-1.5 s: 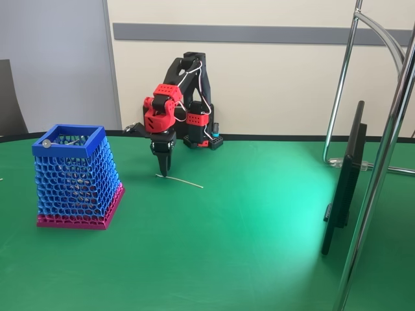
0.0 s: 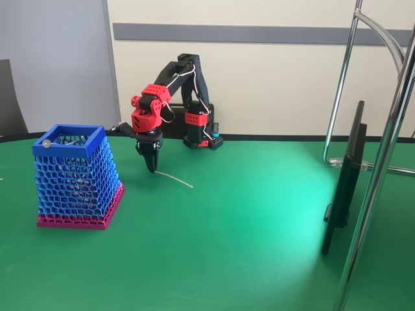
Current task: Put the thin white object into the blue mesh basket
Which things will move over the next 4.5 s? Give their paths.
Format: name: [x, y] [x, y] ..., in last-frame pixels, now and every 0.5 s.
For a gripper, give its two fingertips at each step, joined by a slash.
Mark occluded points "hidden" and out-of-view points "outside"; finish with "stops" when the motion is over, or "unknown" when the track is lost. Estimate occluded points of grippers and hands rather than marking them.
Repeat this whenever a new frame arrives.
thin white stick: [173, 178] [136, 132] [103, 95] [65, 82] [76, 125] [79, 144] [76, 148] stops
black robot gripper: [152, 173]/[154, 170] [114, 126]/[112, 123] [84, 80]/[82, 74] [58, 52]/[58, 47] [67, 98]/[67, 94] [88, 119]/[88, 116] [117, 122]/[116, 119] [154, 126]/[152, 124] [180, 138]/[179, 135] [194, 150]/[193, 148]

